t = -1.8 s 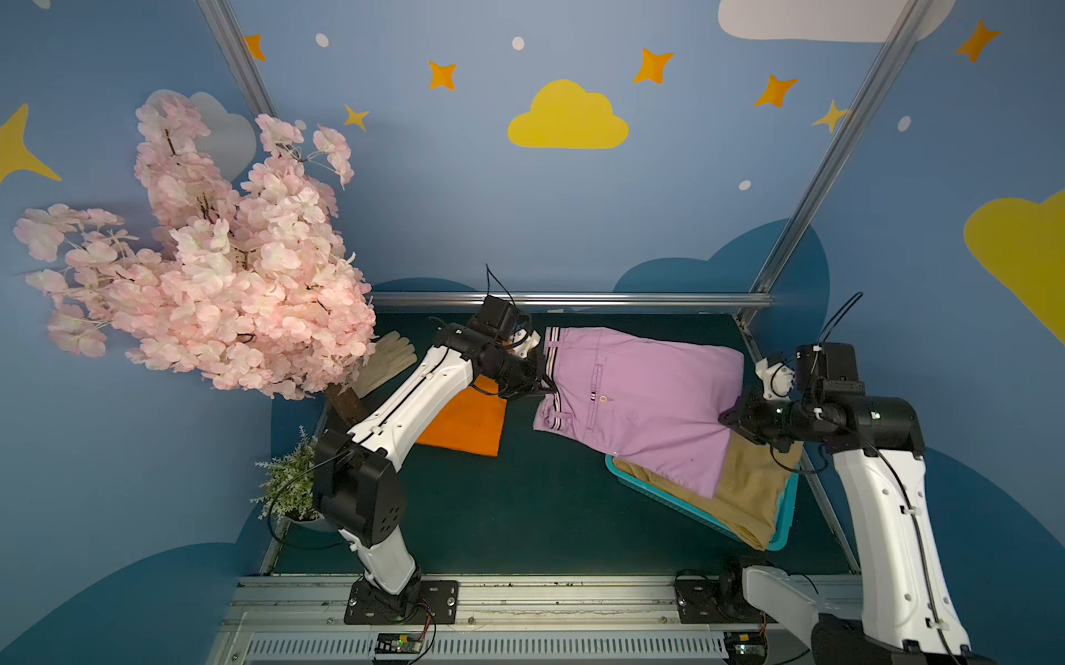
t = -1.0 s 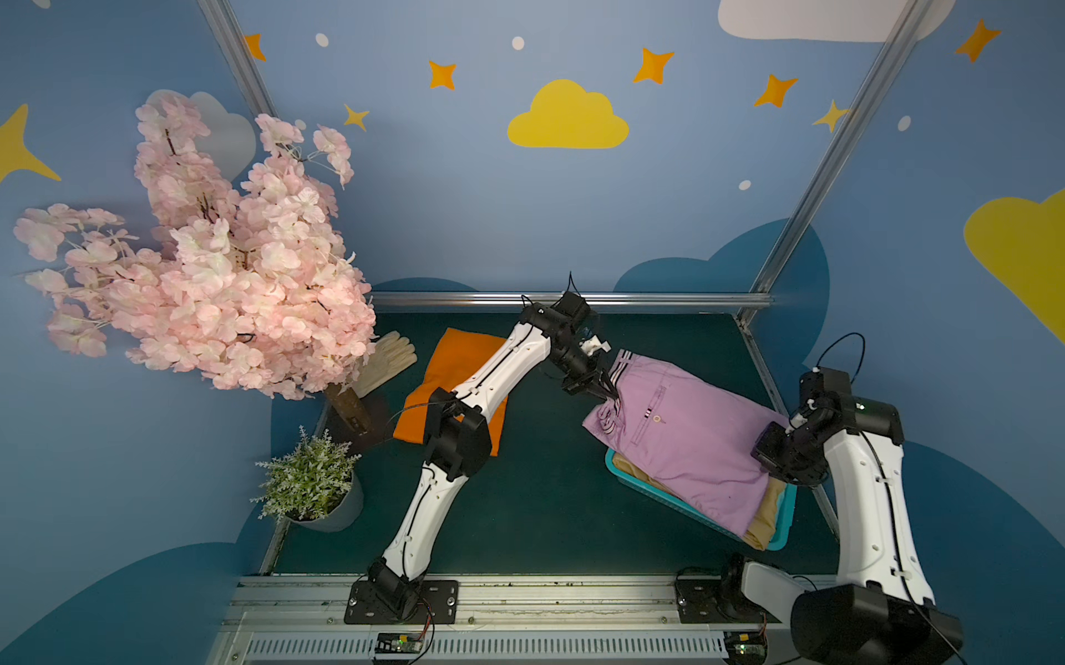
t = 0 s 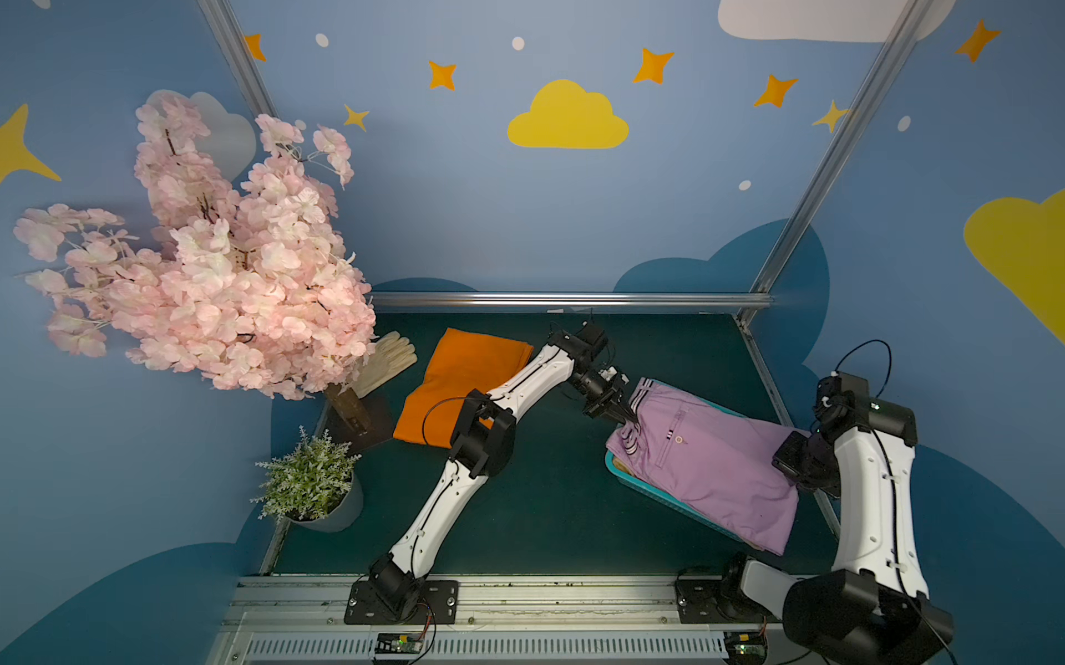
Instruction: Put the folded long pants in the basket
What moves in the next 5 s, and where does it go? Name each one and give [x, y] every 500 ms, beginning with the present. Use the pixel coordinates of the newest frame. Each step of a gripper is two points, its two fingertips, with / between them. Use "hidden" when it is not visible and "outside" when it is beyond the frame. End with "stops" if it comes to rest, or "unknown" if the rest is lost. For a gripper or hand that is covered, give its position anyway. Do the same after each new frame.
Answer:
purple folded pants: [711, 462] [709, 462] [713, 456] [707, 461] [706, 462] [706, 462] [706, 462] [706, 462] [689, 459] [651, 452] [651, 452]
teal plastic basket: [706, 462] [706, 462] [706, 462] [706, 462] [706, 462] [706, 462] [706, 462] [706, 462] [687, 458] [642, 449] [642, 449]
left gripper: [634, 422]/[637, 417] [634, 421]/[637, 416] [630, 423]/[633, 418] [628, 424]/[631, 419] [615, 426]/[631, 416] [600, 404]/[616, 392] [584, 428]/[602, 416] [601, 436]/[616, 423] [592, 437]/[600, 428] [550, 440]/[557, 431] [471, 452]/[483, 438]
right gripper: [772, 464]/[774, 459] [771, 465]/[772, 460] [776, 454]/[777, 449] [769, 465]/[771, 460] [769, 472]/[771, 462] [751, 468]/[754, 456] [730, 453]/[733, 443] [721, 443]/[724, 435] [716, 441]/[719, 435] [712, 437]/[715, 432] [705, 429]/[708, 422]

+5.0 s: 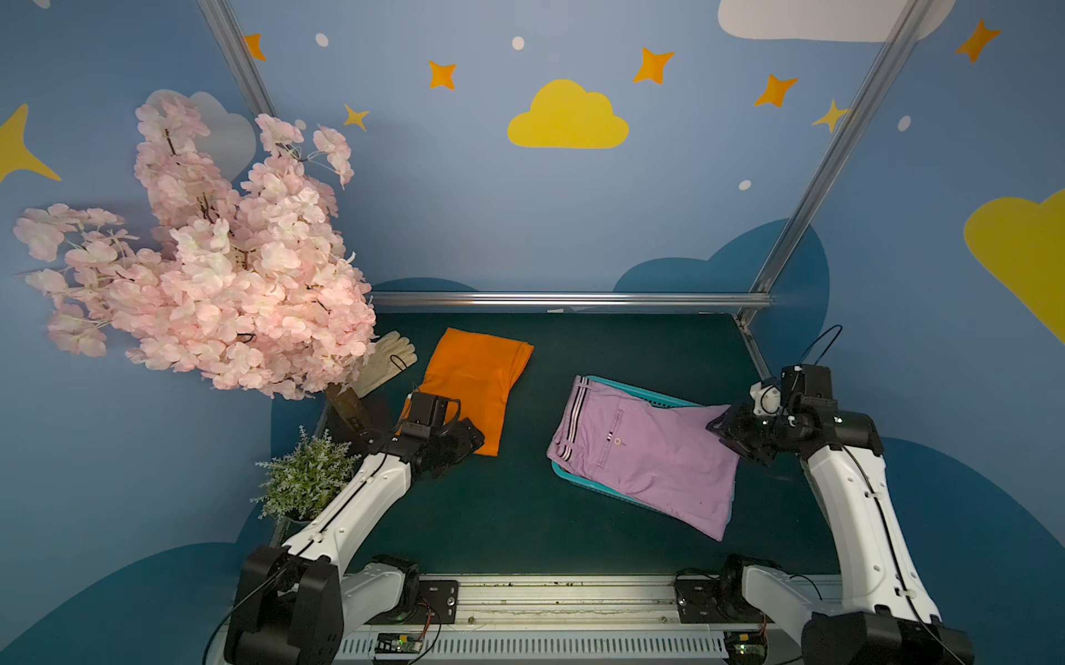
orange folded pants: [464, 391] [464, 391] [467, 388] [476, 393] [487, 423] [489, 441] [488, 442] [488, 442] [484, 442] [483, 409] [561, 405]
left gripper: [473, 452]/[484, 437] [453, 456]/[464, 444] [451, 443]/[462, 432] [456, 448]/[461, 443] [462, 482]/[467, 477] [452, 496]/[457, 488] [448, 495]/[453, 487] [448, 495]/[453, 487] [445, 494]/[450, 486] [443, 471]/[447, 464] [488, 430]/[491, 425]
right gripper: [706, 429]/[709, 422] [699, 426]/[702, 419] [692, 426]/[696, 419] [661, 414]/[664, 406] [578, 388]/[581, 377] [523, 373]/[526, 362] [521, 391]/[519, 381] [522, 397]/[519, 390] [518, 393]/[517, 388] [521, 354]/[520, 347] [626, 375]/[625, 370]

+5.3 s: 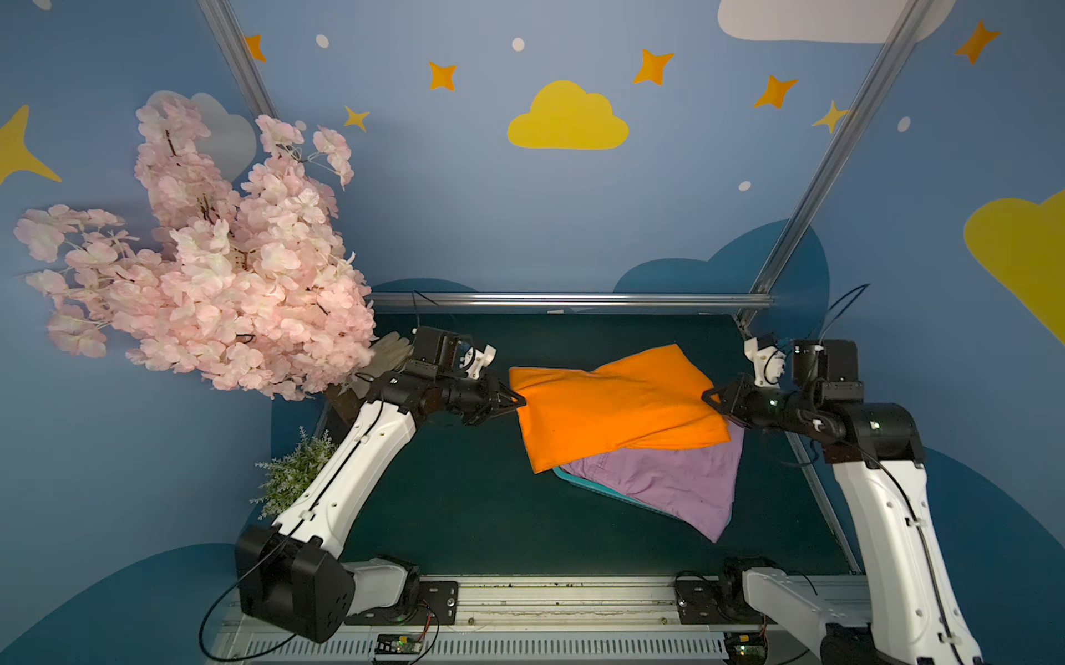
orange folded pants: [619, 409] [642, 434] [656, 451] stops
left gripper: [522, 404]/[524, 399] [555, 406]/[558, 401] [577, 406]/[580, 401] [576, 402]/[579, 397] [571, 401]/[578, 393] [560, 396]/[567, 388] [569, 401]/[575, 394] [582, 421]/[587, 414] stops
right gripper: [704, 399]/[702, 394] [718, 457]/[718, 451] [725, 495]/[727, 489] [719, 495]/[721, 490] [727, 481]/[729, 468] [729, 447]/[731, 436] [725, 424]/[729, 417] [725, 428]/[727, 422] [733, 431]/[735, 426] [740, 429]/[742, 424] [721, 436]/[724, 430]

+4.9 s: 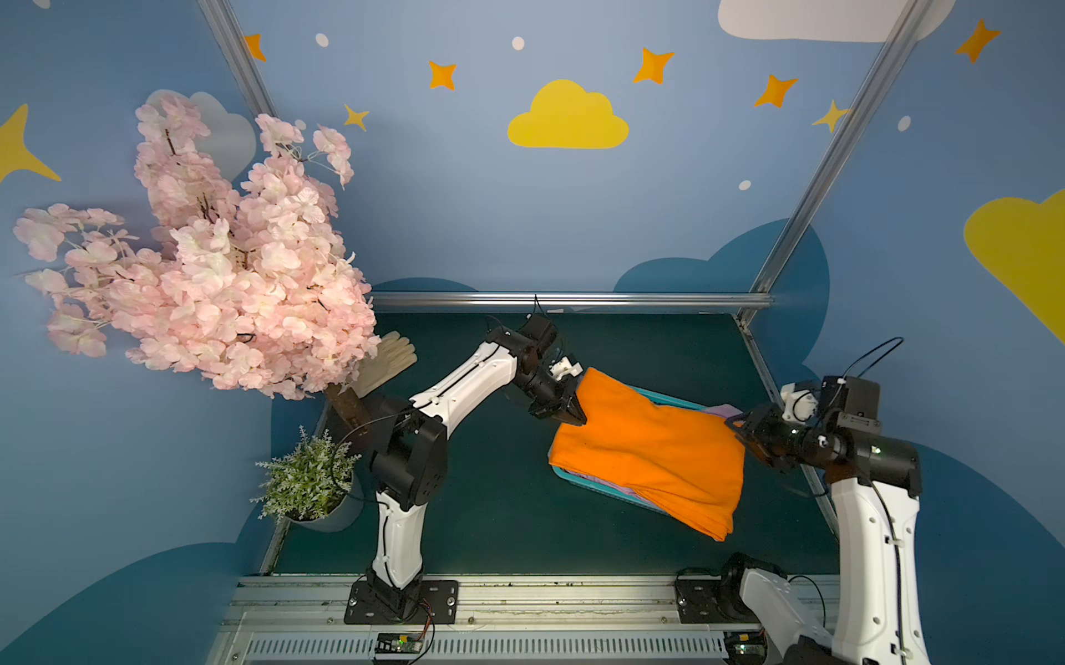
purple folded pants: [651, 452] [649, 452] [637, 447] [572, 416] [541, 392] stops
orange folded pants: [652, 451] [648, 449] [632, 443] [569, 413] [540, 392] stops
teal plastic basket: [642, 449] [642, 449] [631, 445] [569, 418] [538, 397] stops
left gripper: [581, 426]/[586, 419] [576, 428]/[586, 421] [564, 424]/[577, 417] [546, 427]/[557, 419] [540, 427]/[552, 421] [524, 413]/[535, 407] [499, 416]/[509, 408] [493, 423]/[501, 415] stops
right gripper: [724, 424]/[726, 419] [714, 455]/[718, 449] [698, 457]/[701, 450] [633, 422]/[636, 417] [624, 384]/[623, 376] [624, 380]/[620, 368] [586, 403]/[583, 397] [585, 383]/[584, 378] [587, 350]/[587, 343] [603, 337]/[603, 325] [601, 344]/[600, 337]

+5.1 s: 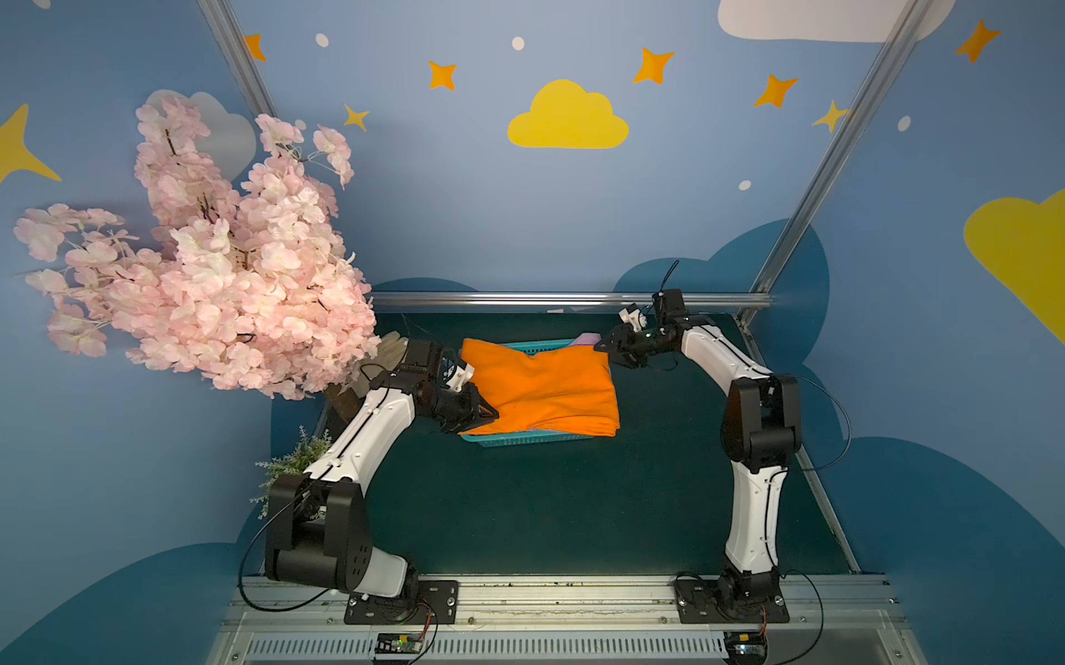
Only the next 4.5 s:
left gripper: [491, 422]/[499, 414] [491, 424]/[499, 416] [490, 425]/[499, 418] [489, 426]/[498, 420] [489, 432]/[498, 424] [489, 432]/[498, 424] [488, 431]/[498, 422] [483, 429]/[495, 419] [465, 437]/[476, 423] [446, 448]/[453, 430]
right gripper: [596, 349]/[596, 344] [597, 349]/[597, 344] [597, 346]/[597, 341] [597, 340]/[597, 335] [595, 326]/[595, 321] [606, 341]/[605, 331] [612, 377]/[612, 367] [621, 400]/[619, 390] [651, 409]/[648, 393] [682, 426]/[681, 407]

